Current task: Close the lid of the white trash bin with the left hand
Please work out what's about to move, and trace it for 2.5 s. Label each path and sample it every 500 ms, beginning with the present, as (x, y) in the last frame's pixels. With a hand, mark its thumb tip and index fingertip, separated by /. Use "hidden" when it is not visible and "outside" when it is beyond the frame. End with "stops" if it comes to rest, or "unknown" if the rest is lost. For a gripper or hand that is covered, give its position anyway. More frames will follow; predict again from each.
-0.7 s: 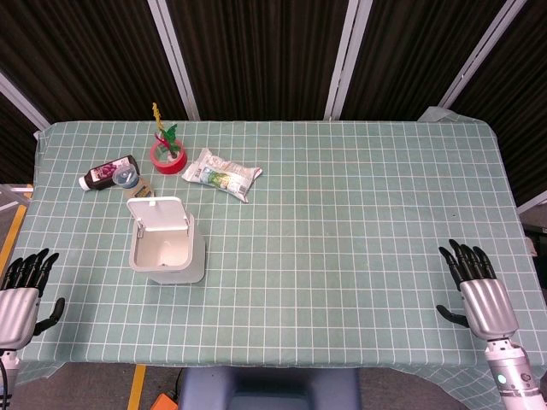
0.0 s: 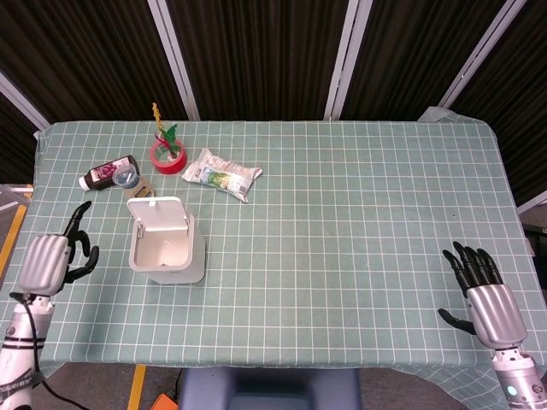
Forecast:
white trash bin lid: (159, 214) (159, 214) (158, 216) (159, 228) (161, 237) (164, 239)
left robot hand: (96, 248)/(90, 202) (137, 210)/(137, 169) (142, 225)/(150, 196) (138, 249)/(148, 223) (138, 269)/(152, 242) (142, 281)/(157, 250)

